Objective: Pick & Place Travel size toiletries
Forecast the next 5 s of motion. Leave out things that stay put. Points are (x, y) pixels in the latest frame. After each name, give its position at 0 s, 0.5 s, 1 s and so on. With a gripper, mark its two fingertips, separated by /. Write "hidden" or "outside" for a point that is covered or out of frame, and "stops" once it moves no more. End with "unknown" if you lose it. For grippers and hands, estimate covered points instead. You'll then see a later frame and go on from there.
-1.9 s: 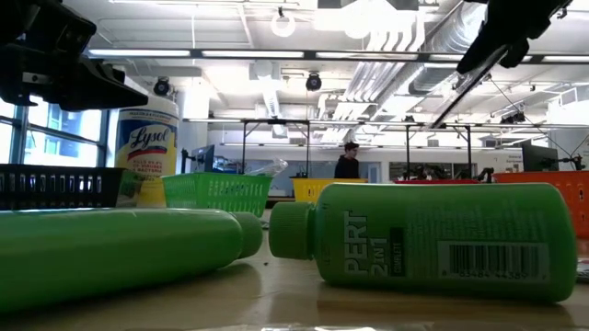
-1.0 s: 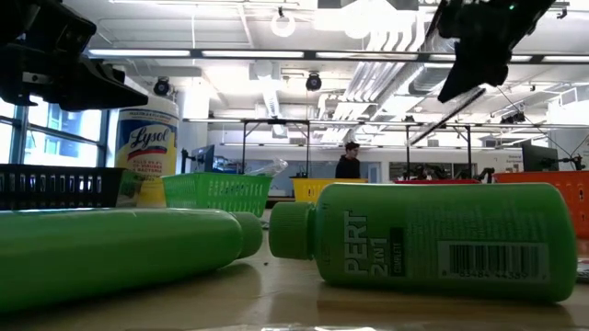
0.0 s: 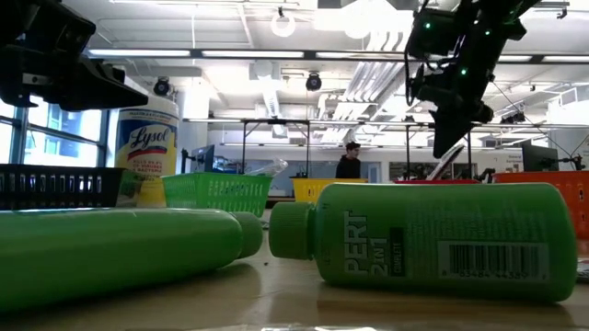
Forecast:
packaged black comb: (445, 165) (444, 186) hidden hidden hidden hidden hidden hidden hidden hidden hidden
red plastic basket: (436, 199) (435, 199) (432, 199) (431, 199) (430, 198) (430, 198) (429, 198) (425, 198) stops
robot's left gripper: (146, 101)/(146, 101) (146, 101)/(146, 101) (145, 101)/(145, 101) (145, 101)/(145, 101) (146, 101)/(146, 101) (145, 101)/(145, 101) (145, 101)/(145, 101) (145, 102)/(145, 102) (144, 108)/(144, 108) (145, 105)/(145, 105) (146, 85)/(146, 85)
robot's right gripper: (436, 157)/(436, 157) (434, 184)/(434, 184) (422, 183)/(428, 183) (421, 175)/(432, 181) (429, 199)/(433, 199) (434, 200)/(434, 200) (430, 198)/(431, 199) (426, 183)/(430, 191) (438, 44)/(434, 62) (495, 0)/(493, 2) (478, 44)/(478, 44)

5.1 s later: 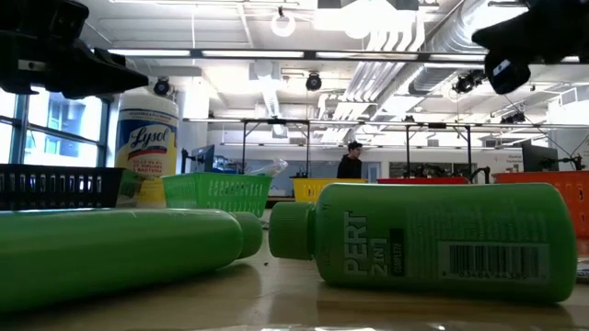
robot's left gripper: (146, 83)/(146, 83) (152, 92)/(152, 92) (152, 91)/(152, 91) (152, 91)/(152, 91) (152, 91)/(152, 91) (152, 91)/(152, 91) (152, 91)/(152, 91) (152, 91)/(152, 91) (155, 74)/(155, 74) (155, 74)/(155, 74) (154, 82)/(154, 82)
robot's right gripper: (474, 37)/(474, 37) (480, 56)/(480, 56) (484, 52)/(484, 52) (484, 50)/(484, 50) (485, 50)/(485, 50) (485, 53)/(485, 53) (487, 51)/(487, 52) (493, 47)/(492, 47) (485, 35)/(485, 35) (553, 47)/(550, 51) outside

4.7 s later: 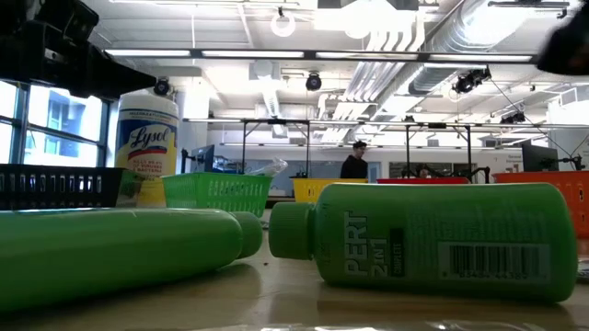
brown hairbrush in plastic wrap: hidden hidden hidden hidden hidden hidden (557, 72) (504, 5) (491, 2) (495, 9) (491, 17)
robot's right gripper: outside outside outside outside outside outside (576, 54)/(576, 54) outside outside (497, 17)/(497, 17) (488, 33)/(488, 34)

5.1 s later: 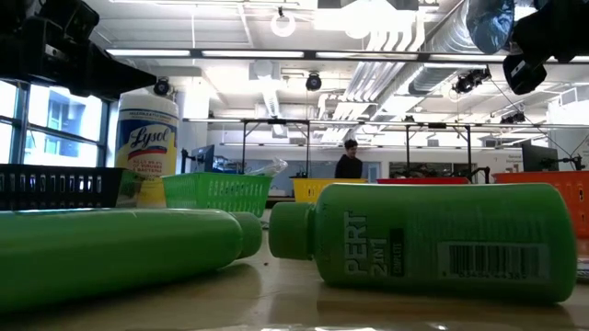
brown hairbrush in plastic wrap: (490, 18) (491, 18) (490, 0) (508, 20) (526, 40) (549, 97) (558, 156) (543, 175) hidden hidden hidden
orange plastic basket: (554, 203) (554, 203) (554, 203) (554, 203) (554, 203) (554, 203) (554, 203) (540, 203) (537, 203) stops
robot's right gripper: (488, 34)/(488, 34) (489, 33)/(489, 33) outside (481, 7)/(481, 8) (532, 52)/(532, 52) (569, 98)/(569, 98) (584, 135)/(584, 135) (540, 166)/(540, 166) (539, 186)/(538, 186) (559, 182)/(543, 181) (451, 71)/(447, 82)

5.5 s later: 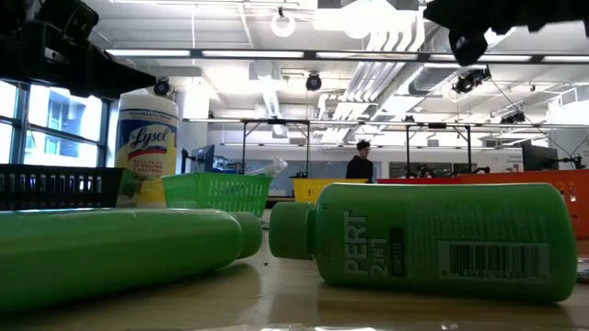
robot's left gripper: (154, 82)/(154, 82) (153, 85)/(153, 85) (149, 102)/(149, 102) (146, 111)/(146, 111) (158, 57)/(158, 57) (207, 56)/(207, 56) (302, 75)/(288, 68) (332, 134)/(289, 142) (342, 201)/(295, 216) (340, 231)/(292, 247) (330, 222)/(298, 231)
robot's right gripper: (428, 6)/(426, 10) (448, 31)/(448, 31) (457, 45)/(457, 45) (451, 44)/(451, 44) (454, 46)/(454, 46) (460, 43)/(460, 43) (460, 42)/(460, 42) (460, 52)/(460, 52) (460, 58)/(460, 58) stops

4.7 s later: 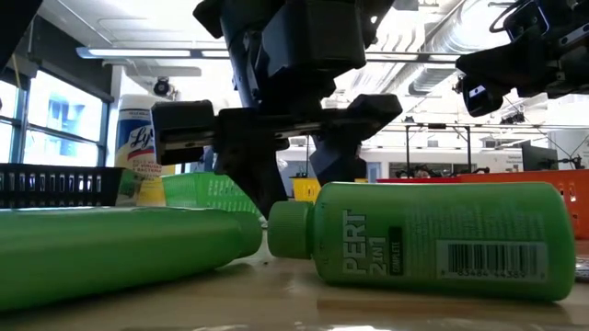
small green shampoo bottle: hidden (340, 135) (250, 65) (177, 12) (171, 26) (164, 40) (160, 48) (198, 25) (258, 31) (296, 83) (328, 143)
robot's left gripper: (334, 235)/(290, 248) (332, 154)/(302, 161) outside (189, 16)/(171, 4) (168, 41)/(151, 30) (167, 55)/(151, 46) (173, 60)/(160, 51) (199, 42)/(195, 35) (256, 24)/(255, 31) (300, 100)/(291, 109) (324, 136)/(313, 146)

